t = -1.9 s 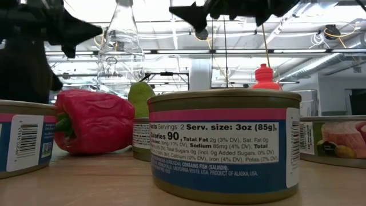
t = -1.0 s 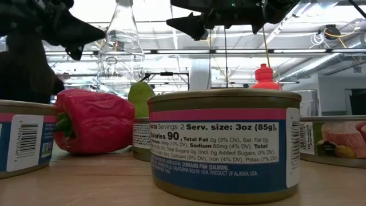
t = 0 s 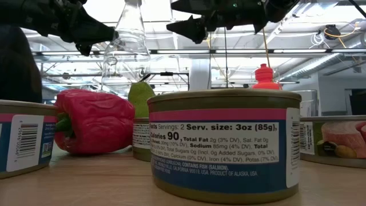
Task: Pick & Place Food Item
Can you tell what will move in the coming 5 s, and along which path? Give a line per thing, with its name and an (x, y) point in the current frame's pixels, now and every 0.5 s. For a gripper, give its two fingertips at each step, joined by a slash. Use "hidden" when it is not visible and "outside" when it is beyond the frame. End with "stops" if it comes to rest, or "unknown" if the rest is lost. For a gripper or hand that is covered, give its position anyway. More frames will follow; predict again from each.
green tuna can: (343, 141) (343, 141) (343, 141) (343, 141) (343, 141) (343, 141) (343, 142) (340, 138) (337, 128) (333, 117) (324, 96)
robot's left gripper: (119, 33)/(118, 32) (98, 11)/(97, 9) outside outside outside outside outside outside outside outside outside
robot's right gripper: (172, 7)/(168, 27) (193, 5)/(179, 34) (260, 25)/(222, 60) outside/(281, 71) outside/(335, 92) outside outside outside outside (356, 85)/(356, 85) (349, 59)/(349, 59)

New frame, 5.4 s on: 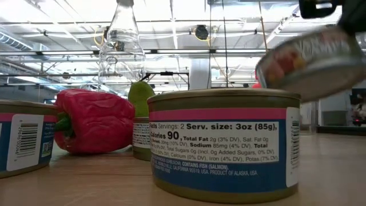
green tuna can: (312, 66) (330, 29) hidden hidden hidden hidden (334, 156) (298, 148) (318, 146) (337, 144) (332, 132)
blue and pink salmon can: (224, 146) (224, 146) (224, 146) (224, 146) (224, 146) (224, 146) (191, 145) (144, 144) stops
robot's left gripper: outside outside (267, 4)/outside outside outside outside (282, 20)/(285, 16) (271, 27)/(274, 24) (274, 15)/(277, 11) (281, 37)/(284, 35) (283, 36)/(286, 32)
robot's right gripper: (342, 20)/(342, 20) outside (322, 14)/(321, 14) outside outside outside (353, 197)/(353, 197) (347, 172)/(347, 172) outside/(364, 80) outside outside

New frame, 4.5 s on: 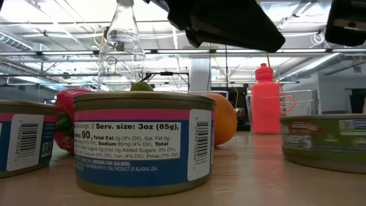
green tuna can: (337, 144) (332, 132) (327, 121) (307, 119) (293, 102) (282, 80) (278, 81) hidden hidden (103, 18) (97, 51)
blue and pink salmon can: (144, 144) (144, 144) (144, 144) (155, 140) (168, 139) (191, 139) (206, 139) stops
orange fruit: (210, 120) (210, 120) (210, 120) (211, 120) (212, 120) hidden hidden hidden (223, 119) stops
robot's left gripper: (281, 37)/(284, 35) (283, 36)/(286, 32) (279, 29)/(283, 28) (286, 76)/(304, 107) (276, 78)/(298, 109) (272, 83)/(295, 101) (284, 64)/(292, 74) outside outside (115, 16)/(120, 18) (98, 63)/(100, 67)
robot's right gripper: outside outside (361, 101)/(361, 101) (326, 95)/(326, 95) (302, 74)/(302, 74) (285, 36)/(285, 36) (288, 30)/(288, 30) outside outside outside/(364, 38) (302, 62)/(282, 65)

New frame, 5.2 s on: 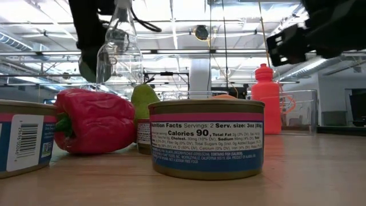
green tuna can: (95, 66) (80, 84) hidden hidden hidden hidden hidden hidden hidden hidden hidden
clear bottle: (120, 72) (120, 72) (120, 72) (120, 72) (120, 72) (120, 72) (119, 71) (119, 70) (119, 69) (119, 65) (118, 57)
robot's left gripper: (97, 74)/(97, 78) (81, 90)/(80, 93) (84, 108)/(83, 111) (82, 124)/(81, 127) (81, 125)/(78, 129) (75, 120)/(72, 124) (75, 109)/(72, 113) (74, 109)/(72, 113) (72, 111)/(70, 114) (63, 109)/(60, 112) (73, 99)/(71, 103)
robot's right gripper: (303, 39)/(278, 49) (265, 37)/(250, 47) (245, 58)/(237, 64) (245, 61)/(237, 67) (245, 61)/(237, 67) (245, 61)/(237, 67) (245, 61)/(237, 68) (245, 61)/(237, 68) (247, 64)/(239, 71) stops

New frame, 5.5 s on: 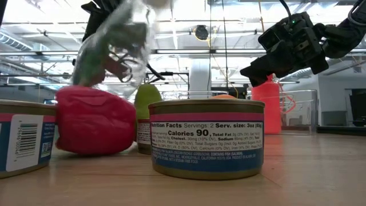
clear bottle: (117, 49) (134, 50) (150, 50) (161, 49) (170, 49) stops
robot's left gripper: (76, 100)/(75, 104) (76, 101)/(76, 104) (80, 106)/(80, 106) (79, 97)/(78, 97) (66, 90)/(63, 92) (61, 106)/(55, 112) (61, 112)/(60, 114) (73, 94)/(76, 98) (69, 108)/(69, 113) (73, 113)/(73, 122) (84, 109)/(84, 115)

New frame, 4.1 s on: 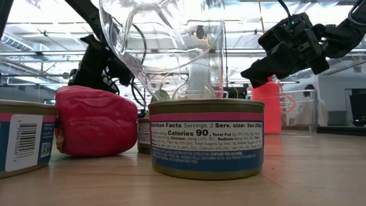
robot's left gripper: (68, 110)/(68, 116) (77, 112)/(77, 121) (82, 109)/(81, 114) (83, 113)/(83, 113) (117, 70)/(117, 70) (144, 40)/(144, 40) (138, 64)/(138, 64) (111, 42)/(111, 42) (112, 47)/(112, 46) (123, 36)/(123, 36) (123, 37)/(123, 37)
robot's right gripper: (250, 67)/(241, 74) (250, 67)/(241, 74) (250, 68)/(241, 74) (250, 68)/(241, 75) (250, 68)/(241, 75) (250, 67)/(241, 74) (244, 70)/(237, 77) (240, 68)/(234, 74) (234, 41)/(230, 46) (241, 37)/(239, 40) (228, 66)/(223, 67)

